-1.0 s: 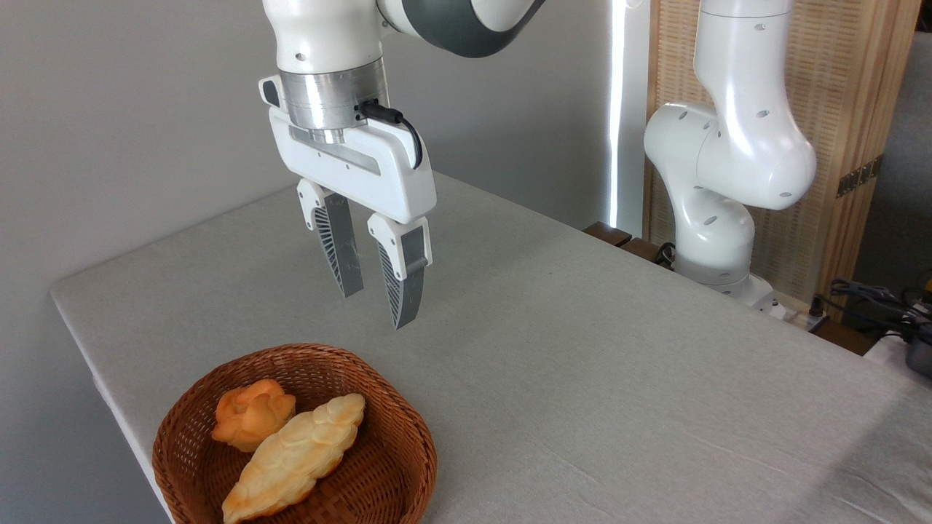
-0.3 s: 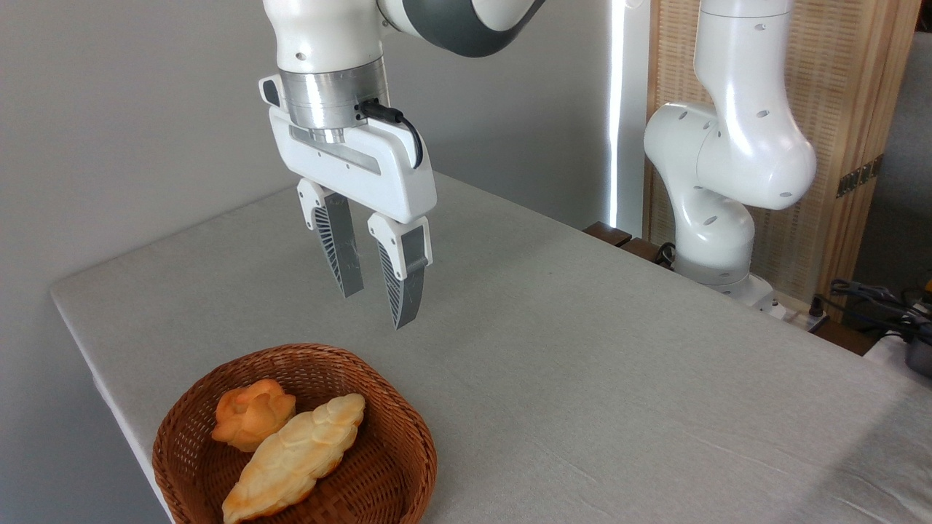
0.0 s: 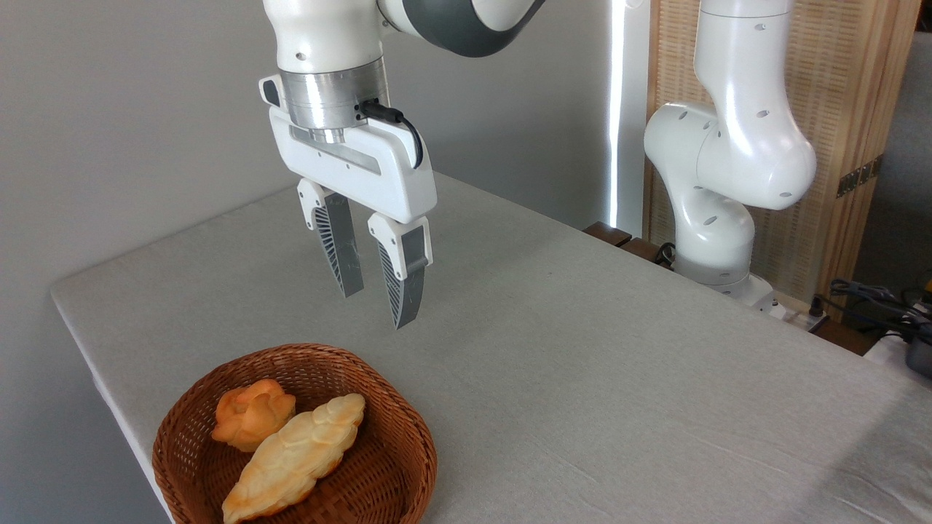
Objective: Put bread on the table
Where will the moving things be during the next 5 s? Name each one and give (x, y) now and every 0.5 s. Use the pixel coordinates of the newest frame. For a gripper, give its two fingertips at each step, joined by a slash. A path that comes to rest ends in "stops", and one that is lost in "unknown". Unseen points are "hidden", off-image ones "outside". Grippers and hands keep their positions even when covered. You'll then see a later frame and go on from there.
round orange bread roll: (253, 415) (253, 415) (253, 415) (253, 415) (253, 415) (252, 416) (252, 417) (252, 417) (252, 419) (247, 417) (245, 396)
robot gripper: (354, 294)/(405, 325) (361, 293)/(413, 324) (358, 291)/(409, 322) (301, 314)/(336, 354) (256, 368)/(277, 413) (254, 384)/(263, 422) (254, 394)/(259, 429) (255, 401)/(260, 435) (255, 407)/(259, 435) (249, 406)/(252, 428) (245, 385)/(250, 407)

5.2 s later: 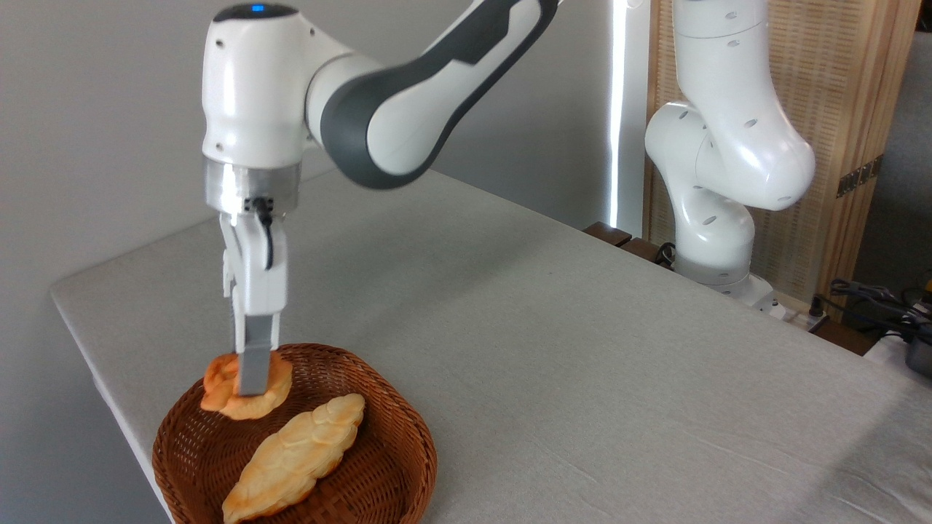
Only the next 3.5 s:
round orange bread roll: (246, 384) (300, 345) (376, 317) (394, 324) (411, 331) (419, 331) stops
robot gripper: (245, 373)/(252, 394) (294, 329)/(309, 352) (361, 301)/(387, 325) (368, 301)/(398, 327) (376, 300)/(409, 330) (368, 296)/(404, 328) (345, 288)/(385, 323) (331, 285)/(373, 322)

